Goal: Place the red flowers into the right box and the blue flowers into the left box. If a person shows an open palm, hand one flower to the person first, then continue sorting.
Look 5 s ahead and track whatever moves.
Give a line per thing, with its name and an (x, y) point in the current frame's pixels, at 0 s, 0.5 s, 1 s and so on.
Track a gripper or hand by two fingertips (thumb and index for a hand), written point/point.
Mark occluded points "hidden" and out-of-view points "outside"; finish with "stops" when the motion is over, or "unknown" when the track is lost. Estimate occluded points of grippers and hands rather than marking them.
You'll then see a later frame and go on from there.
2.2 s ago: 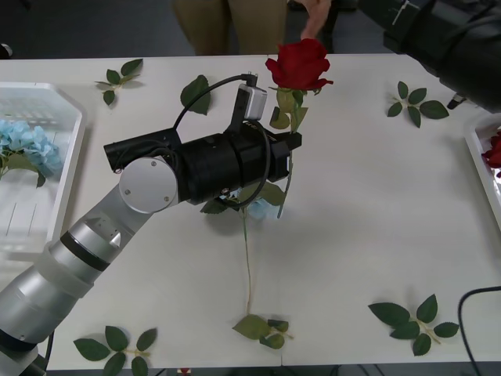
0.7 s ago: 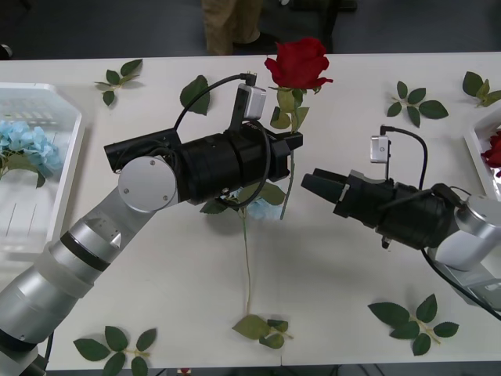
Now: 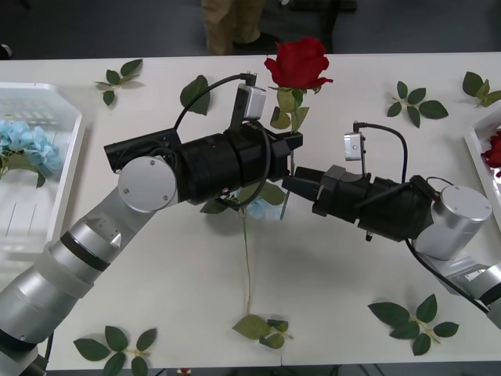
red rose: (294, 116) (294, 116) (348, 103) (406, 90) (463, 77) hidden hidden hidden hidden hidden hidden
left gripper: (302, 140)/(297, 137) (301, 139)/(296, 136) (305, 144)/(290, 137) (308, 151)/(283, 138) (312, 157)/(276, 139) (226, 194)/(198, 167) (195, 209)/(171, 183) (222, 224)/(200, 204) (252, 232)/(225, 222) (262, 240)/(233, 236) (258, 248)/(238, 248)
right gripper: (283, 183)/(296, 172) (283, 178)/(287, 174) (339, 164)/(344, 160) (400, 149)/(404, 145) (461, 134)/(465, 130) outside outside outside outside (465, 149)/(478, 132) (456, 150)/(468, 133)
human hand: outside outside outside outside outside outside outside outside outside (382, 52)/(358, 94) (366, 96)/(336, 135)

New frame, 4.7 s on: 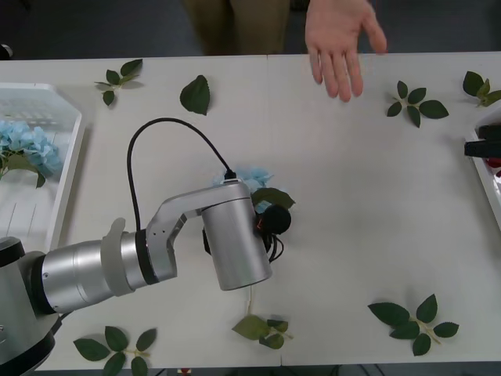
blue hydrangea flower: (249, 222) (251, 225) (238, 228) (205, 191) (205, 85) (280, 4) hidden hidden hidden hidden hidden
left gripper: (262, 244)/(233, 242) (254, 251)/(242, 251) (246, 251)/(241, 251) (204, 200)/(200, 197) (210, 114)/(205, 111) (292, 15)/(287, 12) (308, 9)/(304, 6) (308, 9)/(304, 6) (308, 9)/(304, 6) (308, 9)/(304, 6) (325, 11)/(291, 4)
right gripper: (465, 149)/(478, 132) (450, 150)/(461, 133) (451, 151)/(462, 134) (452, 151)/(463, 134) (452, 144)/(462, 128) (452, 139)/(460, 124) stops
human hand: (382, 52)/(358, 94) (355, 126)/(321, 163) (353, 134)/(319, 169) (353, 136)/(319, 168) (348, 136)/(312, 168) (345, 133)/(308, 164) (330, 65)/(373, 104) (307, 23)/(352, 91) (278, 67)/(276, 87) (284, 68)/(276, 79) (290, 63)/(281, 74)

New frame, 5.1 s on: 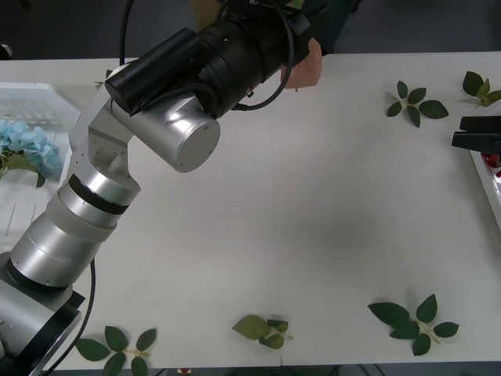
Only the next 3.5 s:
left gripper: (329, 12)/(288, 3) (323, 23)/(273, 11) (301, 41)/(257, 28) (221, 154)/(194, 128) (176, 210)/(175, 163) (184, 203)/(178, 166) stops
right gripper: (452, 139)/(460, 124) (437, 129)/(443, 112) (409, 109)/(411, 91) (356, 116)/(359, 89) (295, 161)/(306, 134) (290, 168)/(303, 142) stops

